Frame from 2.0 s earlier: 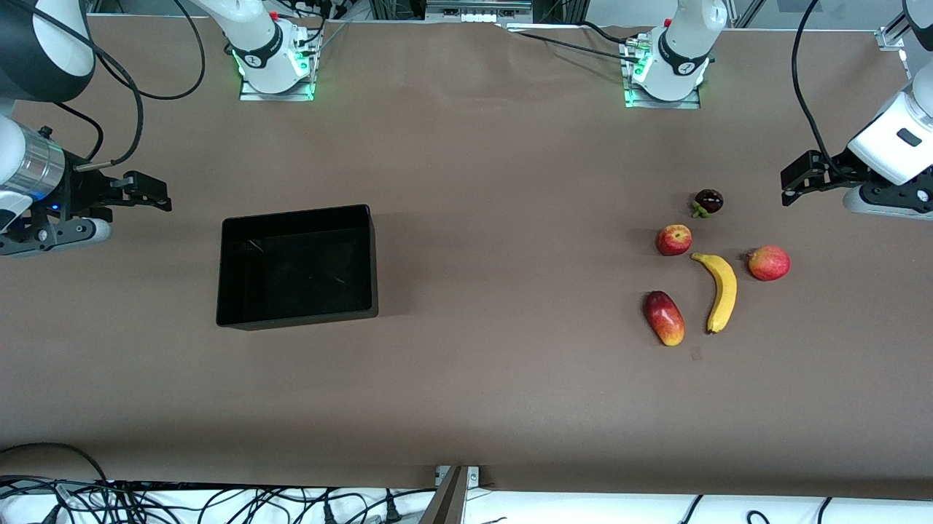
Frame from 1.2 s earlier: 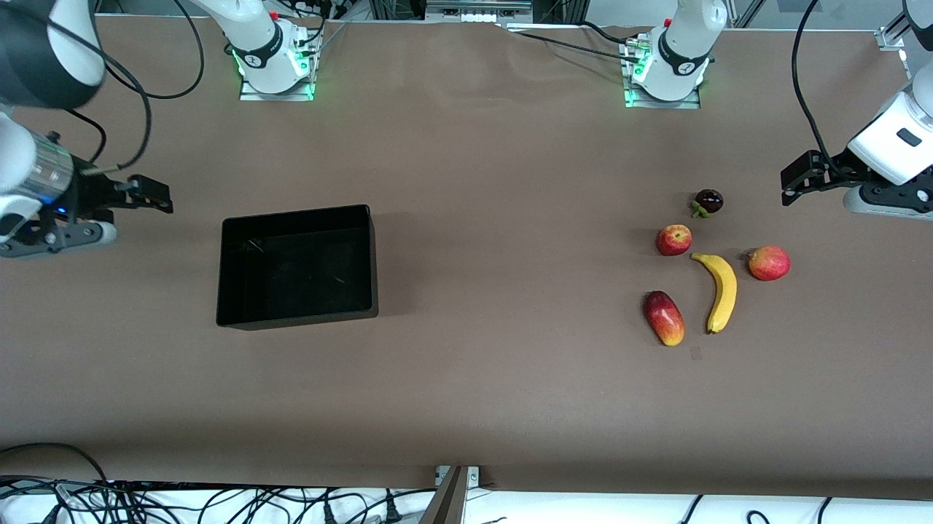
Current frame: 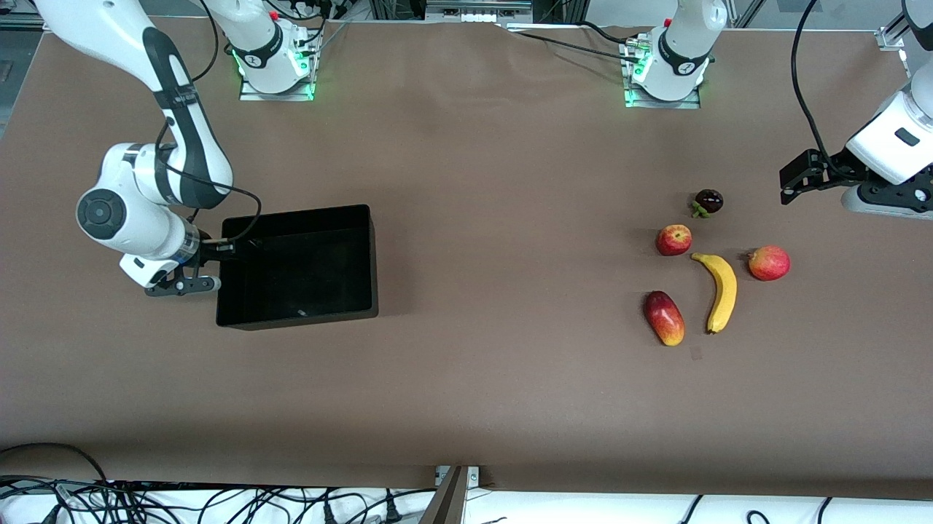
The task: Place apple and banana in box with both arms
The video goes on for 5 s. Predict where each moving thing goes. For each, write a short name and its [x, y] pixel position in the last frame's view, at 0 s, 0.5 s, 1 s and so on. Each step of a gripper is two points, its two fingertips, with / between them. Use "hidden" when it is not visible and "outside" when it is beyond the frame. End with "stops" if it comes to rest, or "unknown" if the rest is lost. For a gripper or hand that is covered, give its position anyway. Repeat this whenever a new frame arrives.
black box: [297, 266] [297, 266] [303, 268] [346, 267] [449, 249] [538, 234] [576, 226] stops
robot's left gripper: [785, 200]/[848, 206] [785, 200]/[848, 206] [785, 200]/[848, 206] [785, 200]/[848, 206] [785, 199]/[847, 206] [784, 199]/[847, 206] [784, 199]/[847, 206] [786, 197]/[849, 203] [754, 208]/[808, 221] [724, 232]/[759, 264] [685, 235]/[709, 268]
robot's right gripper: [203, 262]/[242, 258] [217, 266]/[240, 264] [227, 272]/[229, 272] [259, 276]/[261, 275] [367, 249]/[369, 249] [462, 228]/[464, 228] [500, 221]/[502, 221] [497, 226]/[505, 226] [470, 230]/[508, 228] [333, 239]/[383, 239] [228, 213]/[280, 211]

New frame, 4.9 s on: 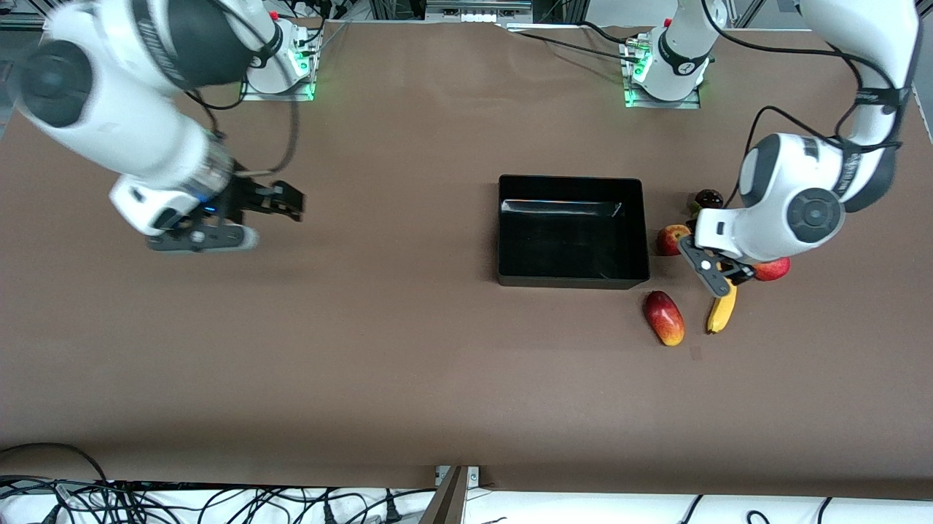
red apple: [674, 240] [674, 240] [674, 240] [674, 240] [678, 236] [645, 224] [613, 223] hidden hidden [599, 217] [599, 217]
robot's left gripper: [692, 237]/[718, 271] [658, 220]/[678, 253] [663, 222]/[681, 255] [669, 226]/[681, 253] [681, 227]/[693, 252] [634, 199]/[657, 221] [595, 211]/[618, 226] [588, 208]/[609, 223] [584, 207]/[615, 229] [649, 229]/[691, 247] [699, 275]/[739, 292]
robot's right gripper: [246, 219]/[298, 216] [192, 201]/[245, 197] [156, 199]/[209, 194] [135, 181]/[190, 176] [124, 184]/[180, 180] [112, 185]/[170, 182] [107, 190]/[165, 188] stops

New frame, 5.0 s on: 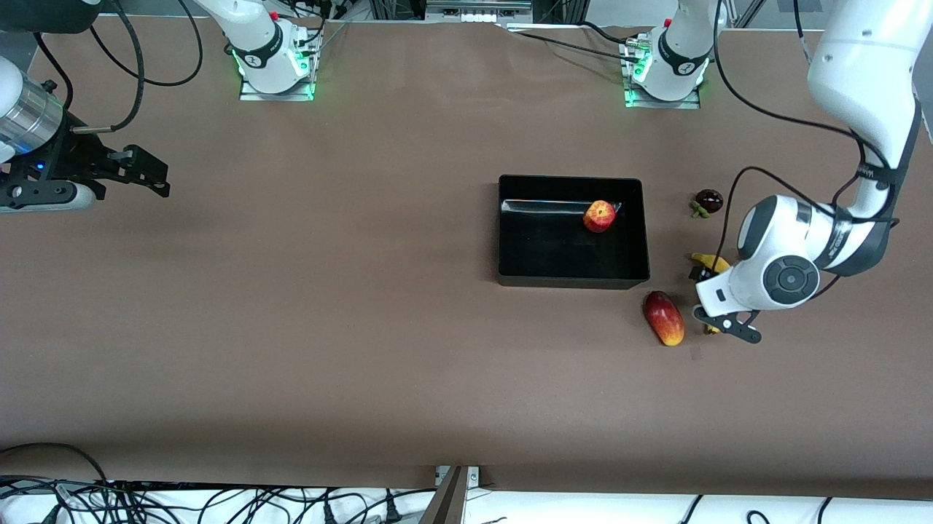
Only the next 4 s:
yellow banana: [720, 290] [720, 290] [724, 288] [696, 257] [585, 228] [550, 227] [544, 224] [543, 236] [542, 237]
robot's left gripper: [700, 279]/[739, 295] [703, 288]/[733, 303] [718, 296]/[731, 302] [697, 264]/[712, 271] [580, 236]/[595, 242] [544, 237]/[558, 242] [541, 232]/[554, 236] [540, 234]/[559, 239] [582, 239]/[628, 246]

